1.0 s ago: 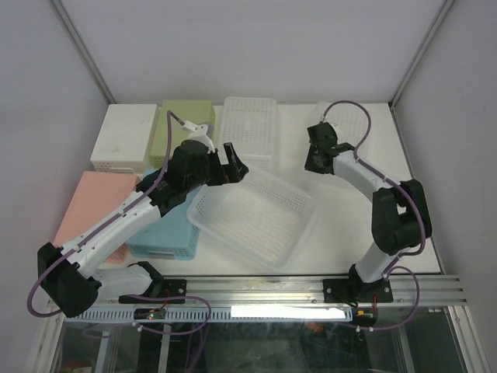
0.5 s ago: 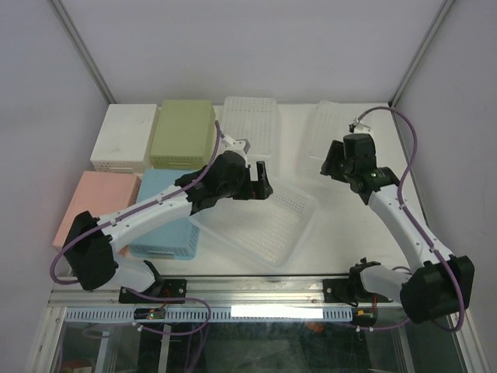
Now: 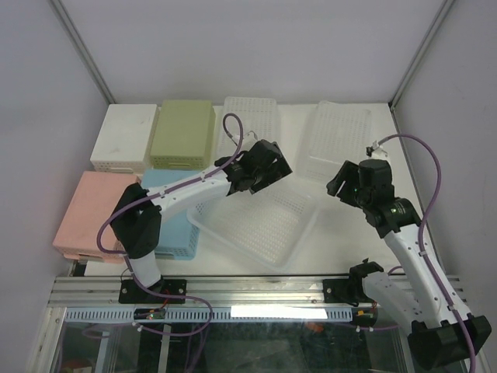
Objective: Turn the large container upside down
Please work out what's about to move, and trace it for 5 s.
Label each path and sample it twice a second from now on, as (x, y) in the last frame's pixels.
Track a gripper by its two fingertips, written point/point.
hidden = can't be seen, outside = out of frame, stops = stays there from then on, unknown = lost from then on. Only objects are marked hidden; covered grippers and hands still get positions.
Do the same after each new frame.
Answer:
large white perforated basket: (254, 216) (259, 216) (261, 224) (256, 230) (256, 226) (256, 223) (298, 211) (311, 213) (310, 220) (303, 224) (297, 228)
robot's left gripper: (266, 184)/(289, 171) (274, 195)/(298, 183) (283, 221)/(311, 217) (272, 206)/(298, 198) (279, 203)/(288, 200) (290, 201)/(292, 200) (317, 187)/(319, 185) (311, 186)/(312, 184) (302, 188)/(302, 186) (286, 193)/(286, 191) (278, 199)/(278, 197)
robot's right gripper: (329, 185)/(345, 191) (336, 192)/(352, 200) (347, 193)/(365, 203) (344, 190)/(362, 200) (343, 190)/(361, 199) (352, 169)/(371, 179) (372, 139)/(393, 152) (374, 140)/(395, 153) (369, 145)/(390, 157) (360, 153)/(380, 164) (352, 157)/(371, 168)

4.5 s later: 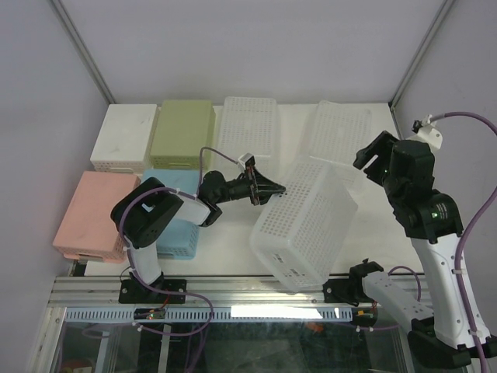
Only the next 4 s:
large white perforated basket: (304, 224) (297, 228) (291, 232) (288, 231) (288, 231) (280, 226) (266, 217) (261, 213) (261, 213)
robot's left gripper: (286, 191)/(286, 189) (278, 198)/(278, 196) (274, 197)/(276, 186) (258, 173)/(275, 163) (235, 149)/(259, 145) (212, 139)/(238, 134) (212, 143)/(238, 138) (206, 148)/(233, 142) (198, 152)/(225, 146)
robot's right gripper: (361, 152)/(381, 164) (352, 157)/(372, 168) (348, 159)/(368, 170) (329, 187)/(348, 195) (310, 229)/(327, 237) (292, 244)/(304, 256) (241, 231)/(255, 239) (301, 172)/(328, 182) (351, 154)/(374, 172)

